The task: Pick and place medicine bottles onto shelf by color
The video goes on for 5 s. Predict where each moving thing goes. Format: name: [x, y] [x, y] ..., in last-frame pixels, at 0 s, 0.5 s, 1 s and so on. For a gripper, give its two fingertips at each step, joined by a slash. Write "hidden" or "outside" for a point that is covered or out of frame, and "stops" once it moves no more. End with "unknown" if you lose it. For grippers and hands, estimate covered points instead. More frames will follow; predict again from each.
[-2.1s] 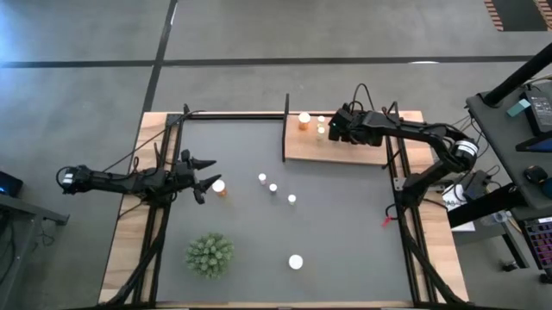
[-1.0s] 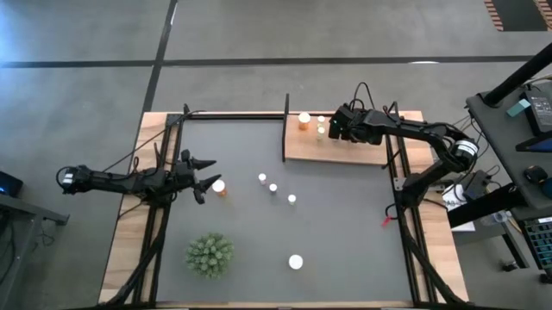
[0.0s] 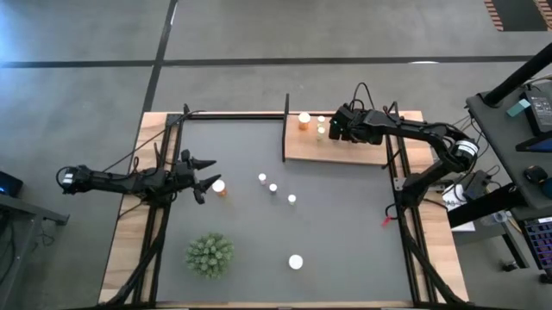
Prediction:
robot's right gripper: [347, 133]/[352, 133] [343, 132]/[354, 133] [343, 136]/[359, 139] [330, 153]/[345, 155] [305, 177]/[320, 177] [286, 198]/[299, 193] [284, 203]/[295, 199] [288, 201]/[293, 199] [297, 184]/[302, 182] [314, 151]/[319, 151] [317, 145]/[322, 145]

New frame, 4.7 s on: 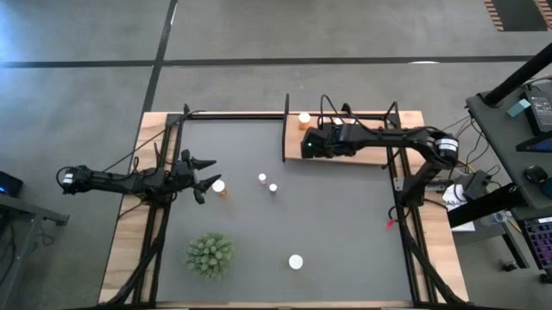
robot's right gripper: [317, 149]/[323, 149] [317, 143]/[322, 143] [317, 144]/[322, 144] [315, 144]/[321, 144] [316, 143]/[321, 143] [316, 143]/[321, 142] [315, 143]/[323, 143] [317, 145]/[329, 145] [304, 162]/[316, 160] [283, 184]/[295, 179] [270, 193]/[280, 185]

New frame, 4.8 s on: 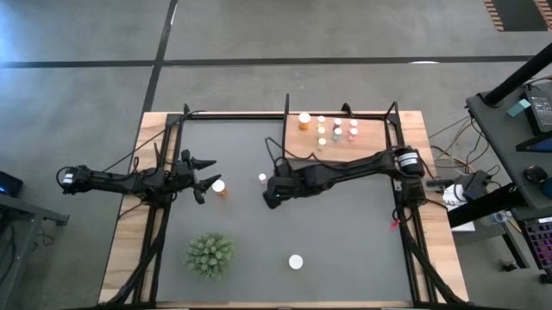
robot's right gripper: [274, 191]/[285, 184] [267, 192]/[277, 185] [269, 189]/[275, 185] [279, 186]/[284, 183] [305, 171]/[310, 170] [335, 157]/[340, 158] [331, 147]/[336, 148] [332, 144]/[337, 145] [332, 144]/[337, 145] [330, 144]/[339, 145] [328, 151]/[343, 151]

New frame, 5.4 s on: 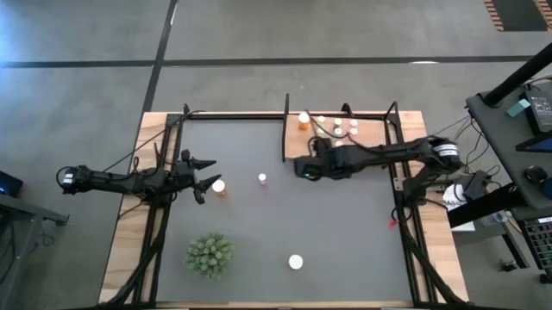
robot's right gripper: [306, 161]/[320, 159] [277, 171]/[291, 166] [261, 181]/[272, 173] [257, 179]/[268, 172] [261, 177]/[265, 175] [267, 177]/[271, 175] [279, 171]/[283, 169] [316, 166]/[321, 166] [338, 159]/[343, 159] [349, 154]/[354, 154] [349, 150]/[354, 151]

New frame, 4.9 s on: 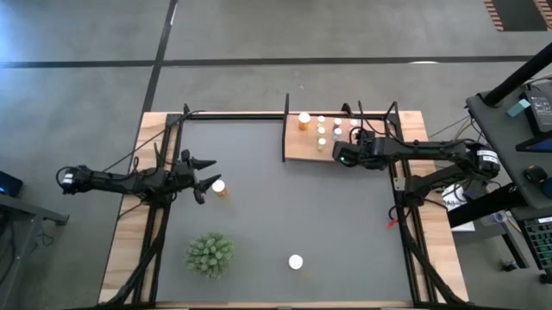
robot's right gripper: [348, 150]/[354, 151] [348, 148]/[353, 149] [347, 147]/[352, 148] [346, 147]/[352, 148] [344, 145]/[356, 147] [342, 152]/[358, 153] [326, 172]/[343, 172] [305, 219]/[320, 215] [295, 264]/[307, 255] [293, 275]/[306, 262] [290, 271]/[305, 257]

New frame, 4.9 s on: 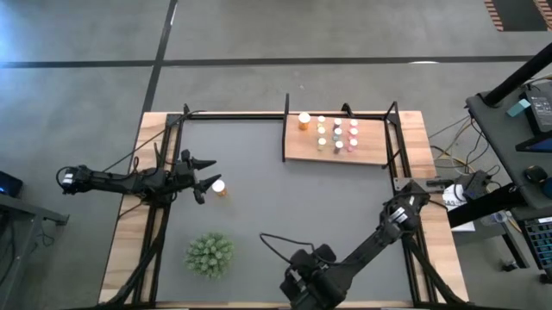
robot's right gripper: [290, 273]/[306, 258] [287, 268]/[302, 255] [288, 268]/[303, 256] [289, 268]/[303, 257] [293, 264]/[302, 257] [290, 228]/[299, 223] [301, 188]/[310, 186] [303, 168]/[312, 166] [299, 154]/[308, 152] [298, 148]/[307, 146] [299, 144]/[307, 141]

